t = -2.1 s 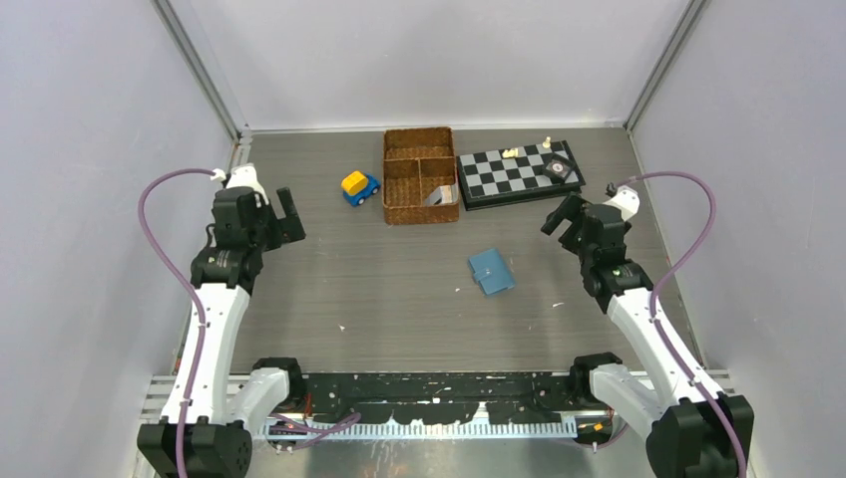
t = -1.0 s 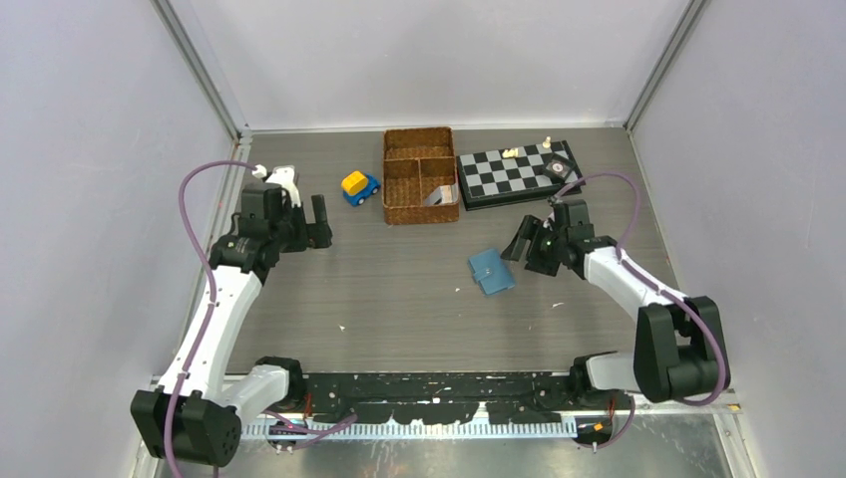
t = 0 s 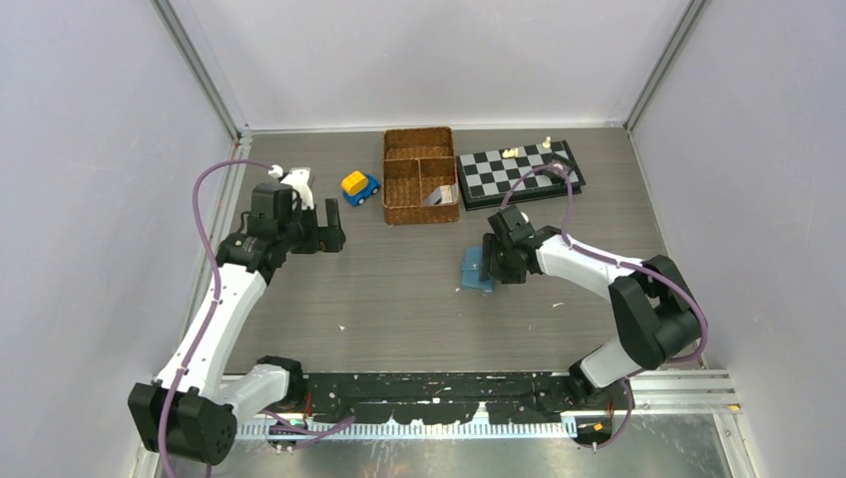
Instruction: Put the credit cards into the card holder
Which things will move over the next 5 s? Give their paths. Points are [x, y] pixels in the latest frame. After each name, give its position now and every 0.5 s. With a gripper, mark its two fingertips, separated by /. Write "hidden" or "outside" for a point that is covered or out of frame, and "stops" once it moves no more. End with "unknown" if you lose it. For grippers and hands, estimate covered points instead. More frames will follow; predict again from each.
blue card holder: [477, 269] [470, 267] [457, 269] [453, 283] [452, 289] [452, 290] [453, 290] [454, 289] [455, 291] [456, 294] [457, 298]
robot's left gripper: [306, 237]/[345, 237] [313, 238]/[351, 239] [385, 264]/[416, 269] [427, 276]/[447, 297] [439, 279]/[453, 296] [441, 284]/[449, 292] [445, 284]/[446, 285] [443, 285]/[444, 285] [425, 286]/[426, 286] [421, 290]/[422, 291] [423, 293]/[423, 293]
robot's right gripper: [482, 278]/[502, 280] [479, 276]/[482, 277] [467, 276]/[467, 276] [464, 288]/[464, 288] [460, 295]/[460, 295] [460, 295]/[460, 295] [461, 291]/[461, 291] [464, 291]/[464, 291] [471, 295]/[471, 295] [470, 289]/[494, 290] [447, 295]/[476, 294]

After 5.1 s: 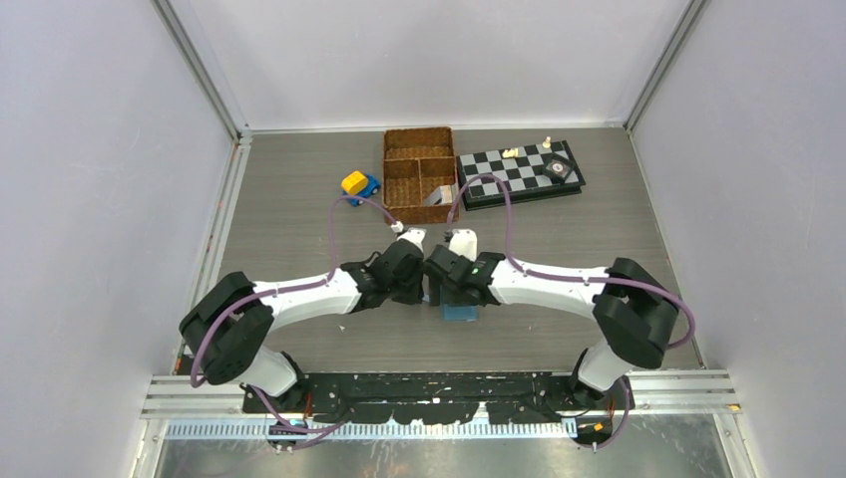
robot's left gripper: [422, 293]/[422, 293] [420, 291]/[421, 291] [414, 289]/[415, 290] [408, 288]/[409, 288] [407, 288]/[408, 288] [407, 290]/[408, 290] [411, 288]/[412, 288] [411, 286]/[411, 286] [415, 282]/[417, 283] [414, 285]/[428, 287] [405, 289]/[418, 289]
robot's right gripper: [439, 296]/[469, 295] [445, 299]/[475, 297] [452, 295]/[482, 294] [462, 293]/[492, 293] [487, 297]/[518, 299] [489, 284]/[520, 288] [466, 277]/[498, 279] [481, 283]/[503, 285] [488, 294]/[499, 296] stops

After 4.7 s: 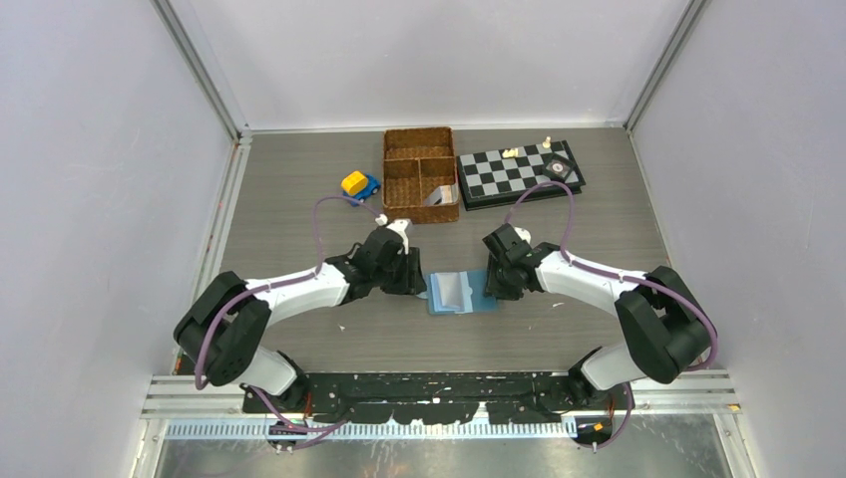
robot's left gripper: [411, 286]/[425, 287] [404, 289]/[417, 288] [418, 287]/[419, 287] [427, 277]/[428, 277] [428, 277]/[429, 277] [428, 277]/[429, 277] [428, 277]/[429, 277] [419, 277]/[420, 277] stops
robot's right gripper: [486, 294]/[497, 296] [486, 294]/[496, 296] [483, 293]/[504, 297] [469, 275]/[497, 279] [446, 289]/[474, 291] [443, 290]/[472, 292] [444, 287]/[473, 288] [476, 286]/[508, 285] [477, 270]/[509, 273] [476, 218]/[500, 223] [462, 195]/[476, 197]

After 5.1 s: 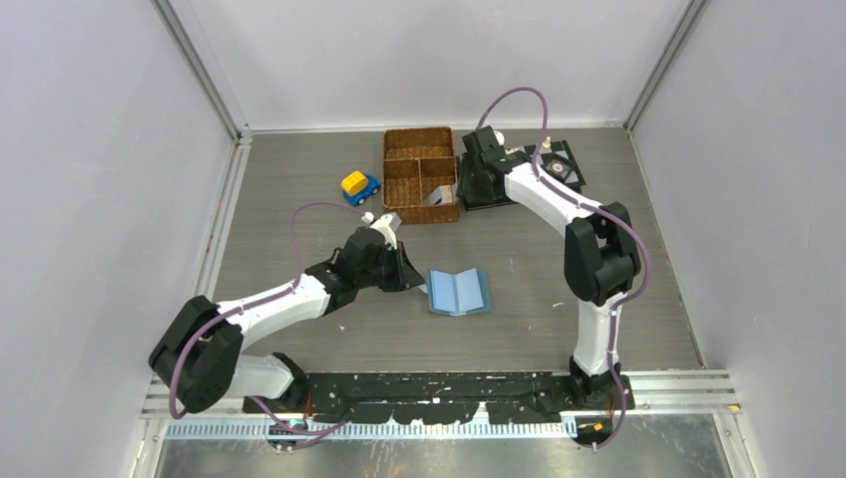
orange credit card: hidden hidden hidden hidden hidden hidden hidden hidden [472, 219] [470, 269] [471, 280]
robot's right gripper: [461, 195]/[475, 197] [459, 192]/[473, 194] [455, 185]/[469, 187] [456, 190]/[462, 191] [457, 185]/[459, 185] [457, 187]/[457, 187] [458, 187]/[458, 187] [468, 170]/[468, 170] [483, 182]/[483, 182] [474, 264]/[474, 264] [477, 270]/[477, 270]

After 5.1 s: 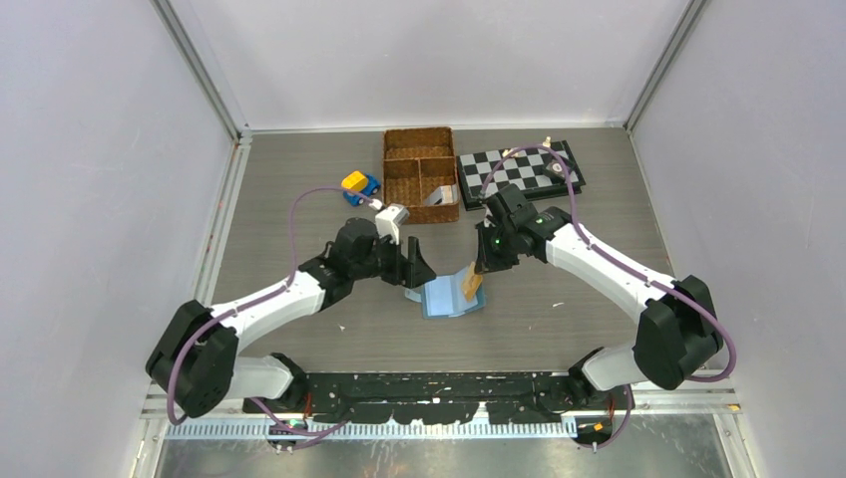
orange credit card: [472, 281] [471, 293] [467, 293] [467, 294] [469, 294] [471, 291] [472, 288] [471, 287] [476, 287] [487, 287] [491, 287]
robot's left gripper: [415, 267]/[435, 274] [443, 280]/[456, 289] [456, 282]/[461, 289] [461, 289]/[463, 293] [462, 293]/[462, 294] [464, 291]/[464, 291] [465, 288]/[466, 288] [465, 288]/[465, 288] [462, 285]/[465, 288] [455, 280]/[463, 288] [467, 275]/[473, 280]
robot's right gripper: [478, 271]/[478, 271] [475, 279]/[475, 279] [469, 281]/[469, 281] [469, 281]/[469, 281] [469, 275]/[469, 275] [468, 274]/[483, 272] [476, 275]/[489, 277] [476, 274]/[479, 275] [481, 273]/[481, 273] [497, 277]/[497, 277] [497, 272]/[497, 272]

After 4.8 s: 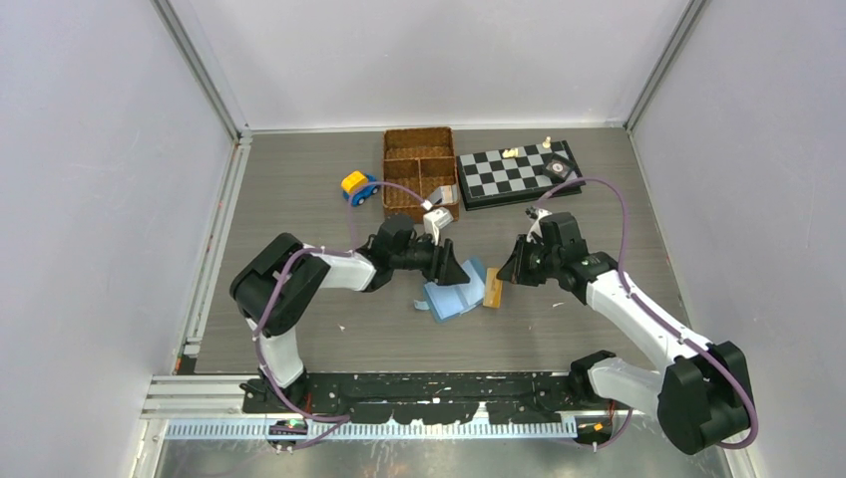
orange credit card: [493, 288] [487, 286] [483, 281] [480, 278] [477, 283] [474, 287] [469, 290] [465, 291] [461, 294] stops
robot's left gripper: [462, 273]/[470, 279] [464, 281]/[470, 285] [453, 275]/[464, 282] [420, 288]/[440, 289] [420, 294]/[438, 291] [431, 286]/[433, 286] stops
robot's right gripper: [500, 275]/[500, 275] [486, 275]/[486, 275] [486, 265]/[486, 265] [486, 268]/[486, 268] [484, 270]/[484, 270] [482, 281]/[482, 281] [474, 275]/[474, 275] [471, 279]/[471, 279] [469, 281]/[469, 281] stops

